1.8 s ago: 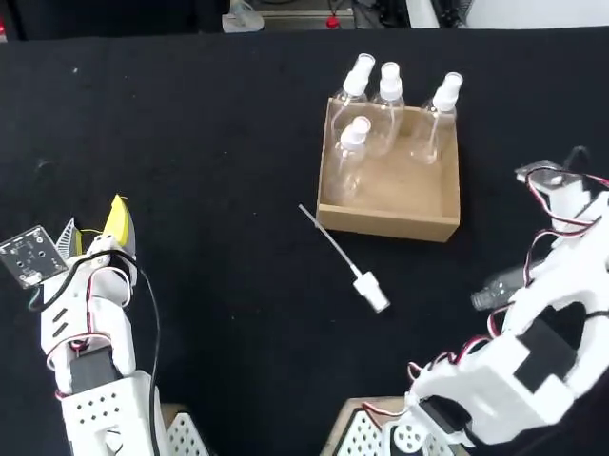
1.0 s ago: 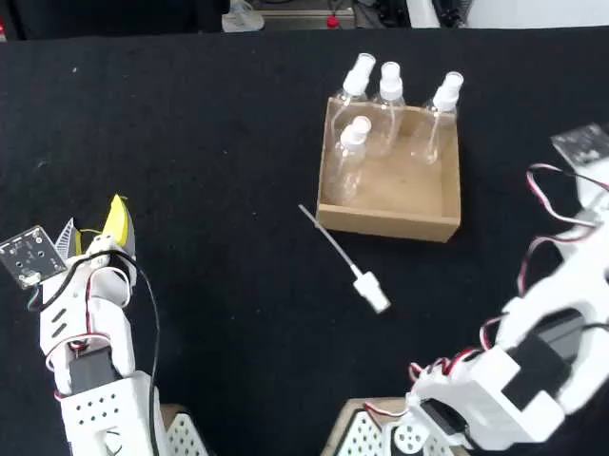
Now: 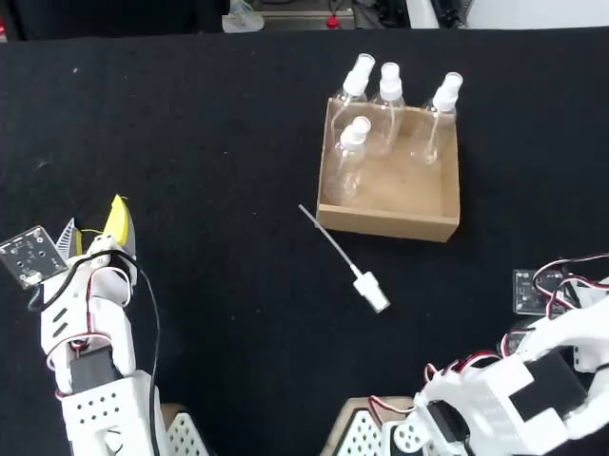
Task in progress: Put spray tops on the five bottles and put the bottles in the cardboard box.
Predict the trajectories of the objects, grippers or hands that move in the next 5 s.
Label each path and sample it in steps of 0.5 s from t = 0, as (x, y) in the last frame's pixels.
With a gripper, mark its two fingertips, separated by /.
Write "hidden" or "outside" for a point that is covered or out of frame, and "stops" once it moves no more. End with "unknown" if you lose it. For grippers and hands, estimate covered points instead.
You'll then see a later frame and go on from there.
clear plastic bottle: hidden (535, 347) (524, 325) hidden hidden hidden (550, 293) hidden hidden hidden (551, 233)
right gripper: (577, 347)/(542, 359) (561, 342)/(533, 369) (528, 350)/(552, 318) (535, 334)/(571, 321) (539, 322)/(574, 315) (542, 309)/(577, 309) (535, 287)/(569, 304) (561, 249)/(597, 266) (553, 235)/(590, 252) (544, 222)/(582, 239) (536, 213)/(575, 231)

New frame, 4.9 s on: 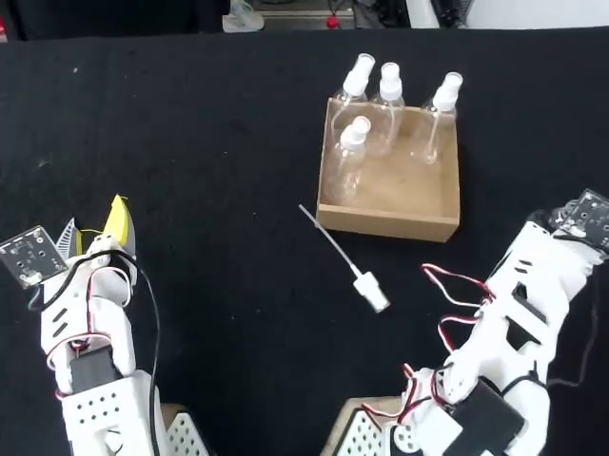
clear plastic bottle: (552, 230) (545, 243) (544, 246) (547, 246) (551, 255) (552, 258) hidden hidden hidden (552, 249) (563, 250)
right gripper: (538, 211)/(577, 228) (529, 222)/(568, 244) (526, 225)/(566, 246) (527, 226)/(567, 246) (530, 236)/(570, 261) (537, 234)/(593, 271) (544, 231)/(607, 276) (546, 229)/(607, 275) (543, 232)/(607, 275) (539, 225)/(583, 251) (552, 225)/(587, 251)

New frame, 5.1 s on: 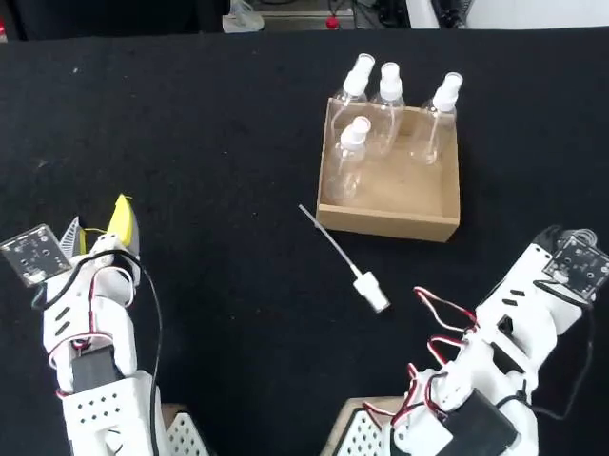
clear plastic bottle: (566, 250) (551, 259) (534, 274) (521, 290) (513, 295) stops
white spray top with tube: (355, 270) (355, 270) (355, 270) (355, 270) (355, 270) (355, 270) (355, 270) (350, 273) (328, 289) (319, 295) (312, 299)
left gripper: (78, 216)/(122, 194) (151, 226)/(197, 230) (206, 234)/(254, 253) (250, 240)/(295, 265) (282, 244)/(322, 271) (310, 250)/(355, 254) (320, 257)/(365, 248) (322, 263)/(358, 253) (308, 261)/(317, 261) (237, 248)/(253, 250) (193, 242)/(212, 250)
right gripper: (555, 225)/(590, 253) (530, 239)/(570, 262) (513, 255)/(552, 277) (496, 272)/(536, 295) (488, 279)/(528, 302) stops

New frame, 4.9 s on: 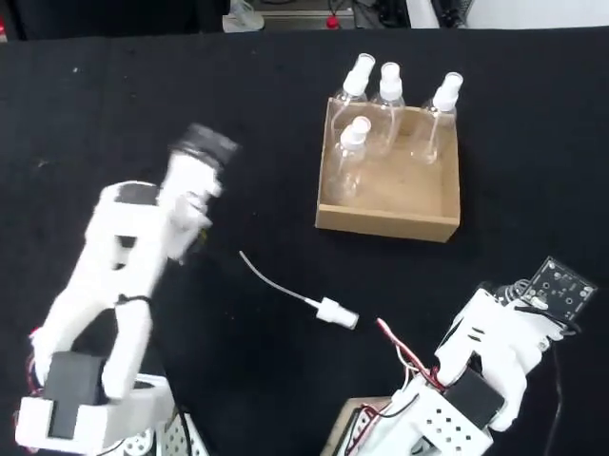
clear plastic bottle: (512, 295) (522, 302) (533, 309) (537, 312) (531, 307) (481, 287) (386, 264) (349, 274) (349, 271) (346, 260) (330, 245)
white spray top with tube: (312, 299) (312, 299) (312, 299) (309, 301) (277, 299) (195, 287) (121, 274) (124, 283) (126, 275) (131, 242) (136, 208)
left gripper: (181, 237)/(202, 241) (241, 262)/(255, 283) (302, 287)/(308, 325) (327, 299)/(330, 332) (302, 291)/(308, 308) (218, 263)/(233, 275) (129, 248)/(149, 256) (136, 267)/(156, 283) (138, 259)/(158, 273) (142, 218)/(164, 227) (143, 176)/(169, 181)
right gripper: (486, 281)/(525, 304) (499, 287)/(536, 311) (512, 293)/(547, 318) (517, 295)/(552, 321) (510, 292)/(546, 315) (456, 276)/(497, 288) (361, 260)/(405, 252) (326, 276)/(367, 255) (326, 273)/(367, 252) (321, 261)/(363, 241) (302, 242)/(344, 220)

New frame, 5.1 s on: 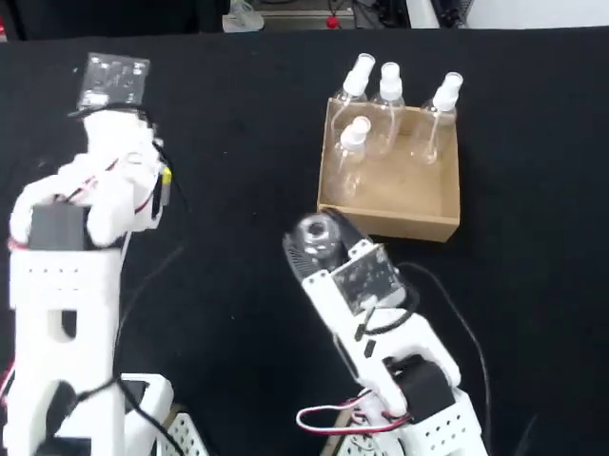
clear plastic bottle: (316, 238) (292, 228) (277, 224) (278, 230) (278, 233) stops
white spray top with tube: (136, 199) (169, 151) (200, 125) (226, 134) (254, 149) (279, 171) (279, 174) (279, 177) (284, 191) (282, 210) (283, 216)
left gripper: (142, 165)/(168, 171) (165, 132)/(195, 135) (188, 115)/(221, 117) (212, 121)/(249, 128) (238, 135)/(277, 147) (264, 156)/(301, 172) (265, 160)/(301, 175) (265, 163)/(301, 179) (272, 179)/(308, 192) (231, 183)/(270, 193) (208, 175)/(248, 182)
right gripper: (285, 234)/(326, 208) (260, 228)/(299, 196) (246, 226)/(283, 191) (247, 232)/(283, 197) (247, 235)/(284, 200) (247, 235)/(284, 200) (247, 235)/(284, 200) (247, 235)/(284, 200) (248, 234)/(286, 201) (248, 233)/(289, 202) (249, 232)/(291, 204)

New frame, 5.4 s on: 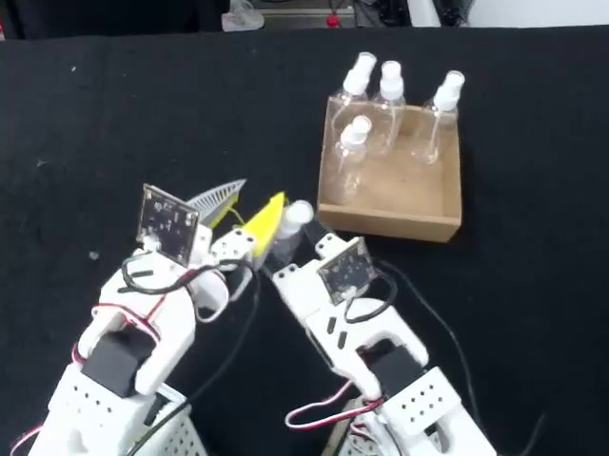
clear plastic bottle: (285, 240) (293, 235) (361, 207) (414, 179) (413, 167) (409, 162) (418, 157) (416, 156) (412, 155) stops
white spray top with tube: (293, 221) (299, 217) (366, 186) (423, 156) (426, 142) (422, 135) (432, 131) (429, 130) (425, 129) stops
left gripper: (246, 180)/(284, 192) (204, 190)/(241, 197) (193, 200)/(227, 202) stops
right gripper: (251, 235)/(293, 206) (263, 228)/(305, 203) (330, 196)/(381, 188) (386, 158)/(440, 162) (389, 147)/(439, 154) (386, 143)/(434, 151) (398, 142)/(443, 150) (395, 142)/(442, 151) (391, 142)/(438, 151) (390, 145)/(436, 153) (388, 147)/(435, 155)

